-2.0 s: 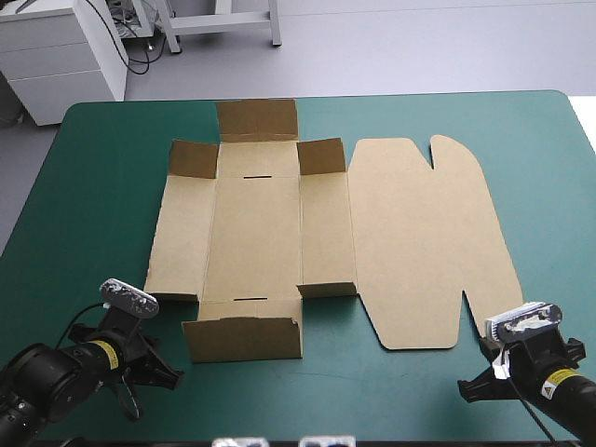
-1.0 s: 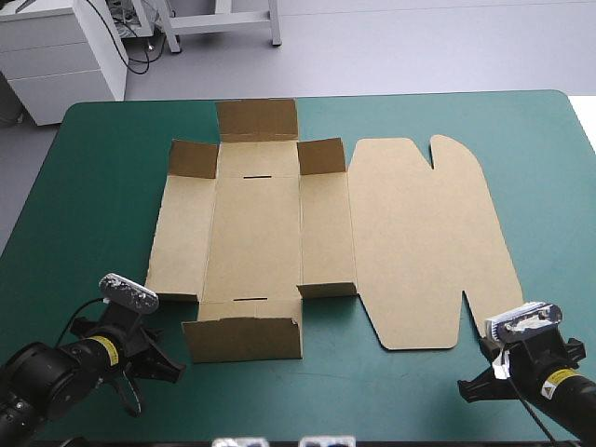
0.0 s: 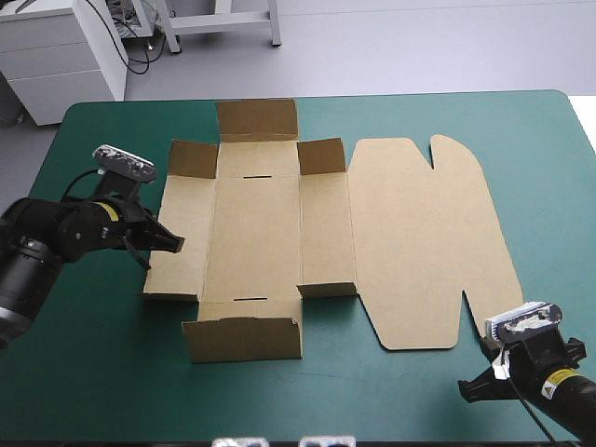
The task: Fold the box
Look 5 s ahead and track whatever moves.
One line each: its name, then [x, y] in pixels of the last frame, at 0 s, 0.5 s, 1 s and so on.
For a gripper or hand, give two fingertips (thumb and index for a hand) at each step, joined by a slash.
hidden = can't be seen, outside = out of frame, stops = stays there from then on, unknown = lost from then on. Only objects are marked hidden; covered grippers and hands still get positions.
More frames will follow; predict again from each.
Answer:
brown cardboard box: [330, 237] [330, 237] [330, 237] [331, 237] [336, 237] [339, 237] [340, 242] [348, 260] [356, 279] [353, 286] [346, 288]
left gripper: [144, 214]/[150, 218] [145, 224]/[138, 233] [145, 234]/[126, 248] [160, 242]/[134, 257] [201, 245]/[177, 255] [204, 248]/[200, 252] [207, 246]/[205, 251] [236, 210]/[235, 211] [267, 171]/[267, 168] [282, 159]/[283, 155] [292, 157]/[292, 152]

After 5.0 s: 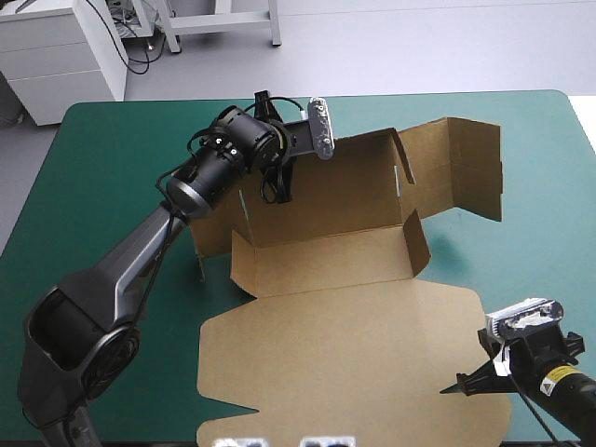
brown cardboard box: [346, 289] [346, 287] [346, 286] [344, 285] [337, 287] [331, 266] [317, 237] [315, 231] [313, 225] [312, 220] [312, 221]
left gripper: [293, 156]/[293, 152] [300, 153]/[300, 148] [307, 150]/[307, 145] [311, 149]/[311, 144] [304, 156]/[304, 152] [305, 152]/[305, 147] [283, 129]/[283, 125] stops
right gripper: [479, 333]/[484, 330] [478, 333]/[484, 329] [478, 332]/[484, 328] [478, 331]/[483, 328] [478, 331]/[483, 327] [476, 330]/[481, 326] [473, 326]/[479, 322] [470, 323]/[476, 319] [467, 320]/[472, 315] [464, 316]/[469, 312] [457, 226]/[463, 222]

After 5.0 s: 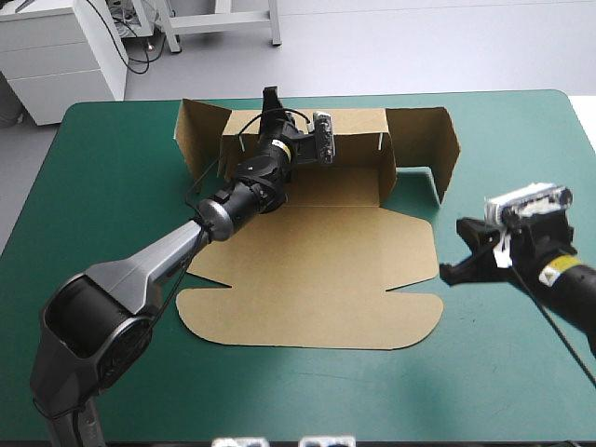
right gripper: [457, 224]/[463, 220] [431, 111]/[436, 106] [419, 113]/[424, 110] [425, 141]/[430, 137] [432, 168]/[436, 164] [438, 192]/[443, 188] [440, 117]/[445, 111] [423, 95]/[429, 91] [412, 122]/[416, 118] [406, 159]/[410, 155] [404, 202]/[408, 199]

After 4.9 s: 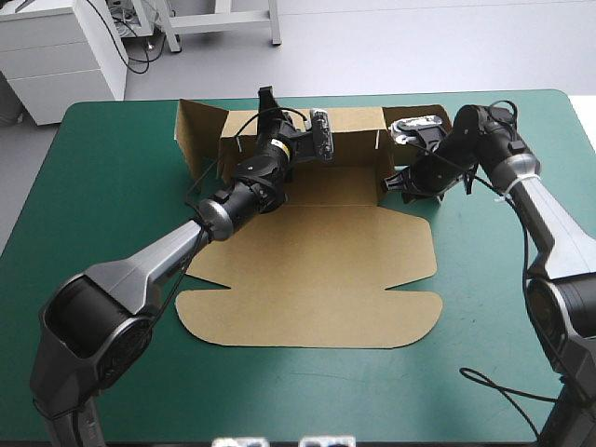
brown cardboard box: [310, 220] [310, 220] [310, 220] [310, 220] [305, 231] [307, 253] [316, 287] [320, 303] [316, 303] [316, 300] [316, 297]
left gripper: [286, 129]/[286, 124] [286, 129]/[286, 124] [286, 129]/[286, 124] [286, 129]/[286, 124] [276, 138]/[276, 134] [271, 146]/[271, 141] [286, 157]/[286, 152] [305, 172]/[305, 168] [298, 173]/[298, 169] stops
right gripper: [402, 199]/[407, 197] [414, 217]/[419, 213] [433, 209]/[438, 204] [437, 181]/[441, 176] [437, 162]/[442, 156] [438, 150]/[442, 144] [438, 150]/[442, 144] [438, 150]/[443, 144] [435, 149]/[439, 144] [425, 146]/[429, 142] [415, 143]/[419, 140]

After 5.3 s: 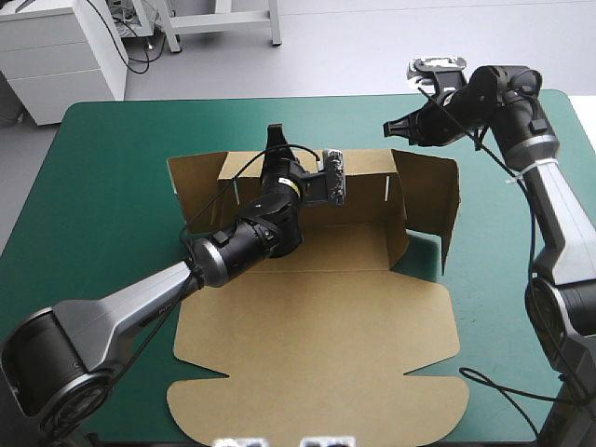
left gripper: [294, 169]/[294, 164] [294, 169]/[294, 164] [294, 169]/[294, 164] [295, 169]/[295, 164] [296, 170]/[296, 165] [294, 170]/[294, 165] [294, 171]/[294, 167] [294, 173]/[294, 168] [294, 174]/[294, 169] [294, 176]/[294, 171] [292, 181]/[292, 176]
right gripper: [409, 142]/[413, 139] [405, 166]/[409, 164] [401, 193]/[406, 189] [397, 223]/[400, 219] [375, 248]/[378, 243] [360, 245]/[362, 241] [368, 236]/[370, 231] [376, 226]/[379, 221] [425, 171]/[431, 165] [435, 125]/[441, 120] [415, 133]/[420, 129]

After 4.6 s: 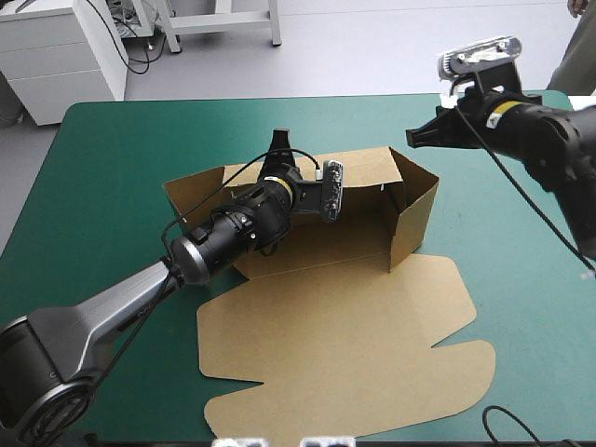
brown cardboard box: [328, 296] [328, 297] [328, 297] [327, 298] [326, 299] [326, 300] [327, 300] [330, 301] [339, 307] [347, 312] [354, 312]
left gripper: [293, 176]/[293, 171] [292, 181]/[292, 177] [291, 183]/[291, 178] [291, 183]/[291, 178] [292, 184]/[292, 179] [295, 187]/[295, 183] [296, 195]/[296, 184] [301, 218]/[300, 187] [304, 236]/[304, 207] [295, 247]/[295, 220] [215, 214]/[217, 196]
right gripper: [436, 113]/[441, 108] [421, 143]/[425, 140] [428, 174]/[433, 172] [413, 197]/[417, 193] [395, 222]/[398, 217] [379, 232]/[382, 227] [378, 209]/[382, 204] [386, 206]/[390, 201] [383, 209]/[387, 204] [381, 211]/[385, 206] [388, 209]/[392, 205]
human hand: [569, 8]/[575, 17] [570, 5]/[576, 14] [576, 2]/[581, 9] [578, 1]/[583, 7] [579, 1]/[584, 7] [579, 1]/[583, 6] [578, 1]/[583, 5] [579, 1]/[584, 6] [579, 1]/[584, 6] [579, 1]/[585, 7] outside

